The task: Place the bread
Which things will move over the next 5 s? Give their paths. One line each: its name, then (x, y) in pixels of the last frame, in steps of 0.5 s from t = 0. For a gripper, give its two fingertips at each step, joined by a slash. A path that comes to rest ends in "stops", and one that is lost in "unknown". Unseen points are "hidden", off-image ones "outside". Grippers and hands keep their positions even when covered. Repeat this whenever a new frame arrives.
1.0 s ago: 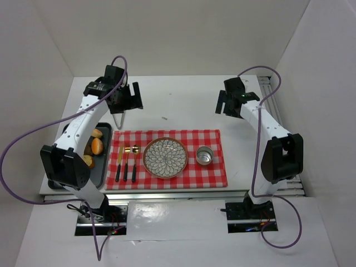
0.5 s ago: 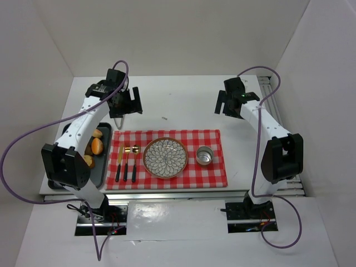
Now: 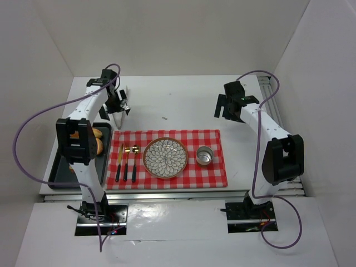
metal tongs: (117, 107) (117, 107) (117, 107) (116, 99) (107, 84) (98, 110) (92, 127) (92, 129) (100, 126) (137, 143) (152, 149)
small round bread roll: (95, 132) (95, 132) (95, 132) (95, 132) (95, 132) (95, 132) hidden (98, 129) (108, 119) (155, 134) (171, 151)
robot's left gripper: (110, 119)/(126, 114) (109, 117)/(124, 112) (111, 116)/(125, 112) (116, 107)/(120, 106) (106, 84)/(111, 82) (97, 127)/(106, 123) (87, 143)/(98, 136) (90, 138)/(98, 131) (90, 132)/(95, 128) (139, 151)/(144, 151) (148, 164)/(157, 167)
robot's right gripper: (219, 116)/(237, 120) (219, 116)/(237, 119) (217, 116)/(235, 120) (216, 115)/(234, 119) (216, 114)/(234, 118) (215, 113)/(232, 116) (213, 116)/(230, 119) (213, 116)/(230, 119) (213, 116)/(230, 119) (213, 114)/(230, 118) (215, 113)/(233, 117)

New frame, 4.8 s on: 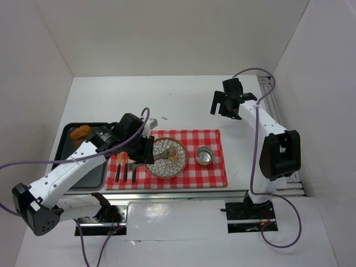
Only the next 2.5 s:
metal tongs: (154, 157) (151, 138) (121, 98) (120, 96) (122, 97) (123, 97)
robot's left gripper: (149, 160)/(154, 162) (148, 149)/(160, 153) (114, 101)/(125, 98) (103, 93)/(112, 89) (111, 97)/(126, 92) (119, 91)/(137, 87)
robot's right gripper: (214, 113)/(231, 117) (216, 113)/(234, 117) (216, 113)/(234, 118) (217, 114)/(235, 118) (219, 113)/(237, 117) (221, 114)/(239, 118)

